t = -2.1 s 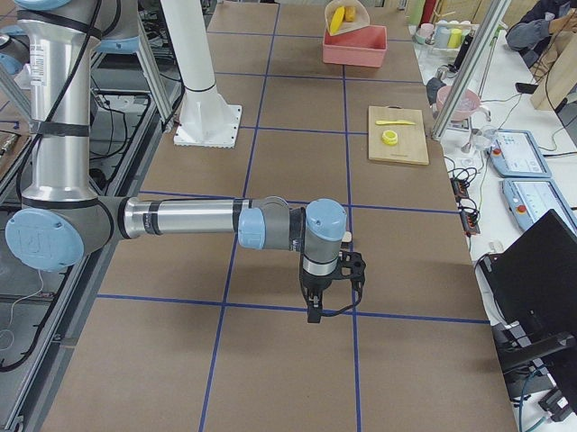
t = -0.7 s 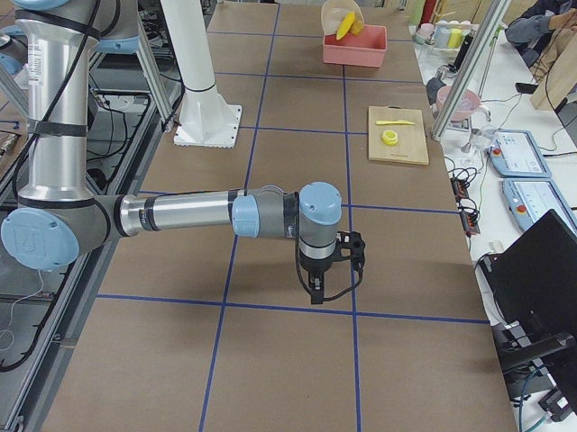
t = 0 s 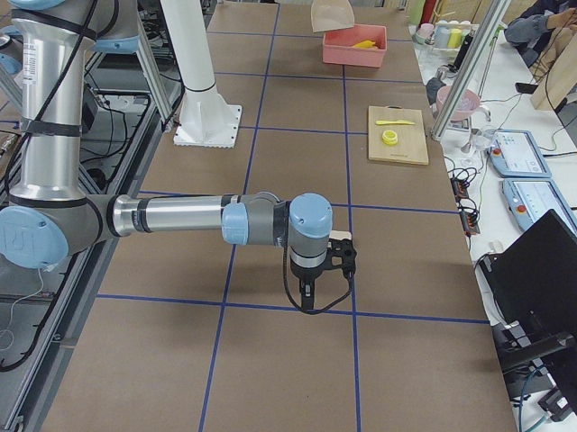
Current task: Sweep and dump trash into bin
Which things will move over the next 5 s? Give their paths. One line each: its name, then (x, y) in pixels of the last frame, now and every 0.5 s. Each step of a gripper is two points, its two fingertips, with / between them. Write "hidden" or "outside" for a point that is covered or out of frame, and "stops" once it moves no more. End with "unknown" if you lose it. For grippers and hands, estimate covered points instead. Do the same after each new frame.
beige dustpan: (332, 13) (335, 9) (342, 6) (356, 5) (365, 8) (350, 33) (335, 58) (323, 76) (314, 85) (308, 87) (304, 89)
robot's left gripper: outside outside outside outside outside (345, 19)/(339, 20) (332, 45)/(326, 46) (319, 64)/(313, 63) (315, 71)/(309, 70) (311, 73)/(305, 72) (307, 74)/(301, 74)

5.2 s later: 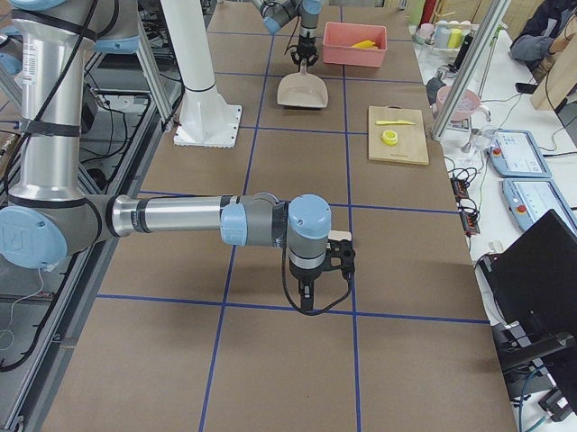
robot's left gripper: (306, 75)/(300, 74) (304, 75)/(299, 74) (304, 75)/(298, 74) (304, 75)/(297, 74) (308, 74)/(293, 72) (308, 69)/(291, 67) (315, 54)/(298, 53) (333, 26)/(317, 30) outside outside outside

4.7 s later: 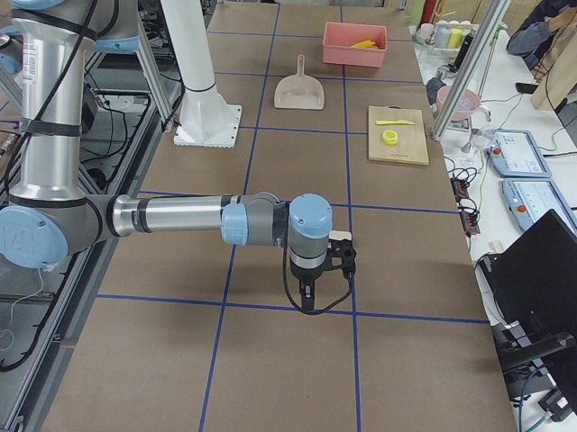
robot's left gripper: outside outside outside outside outside outside/(324, 0) stops

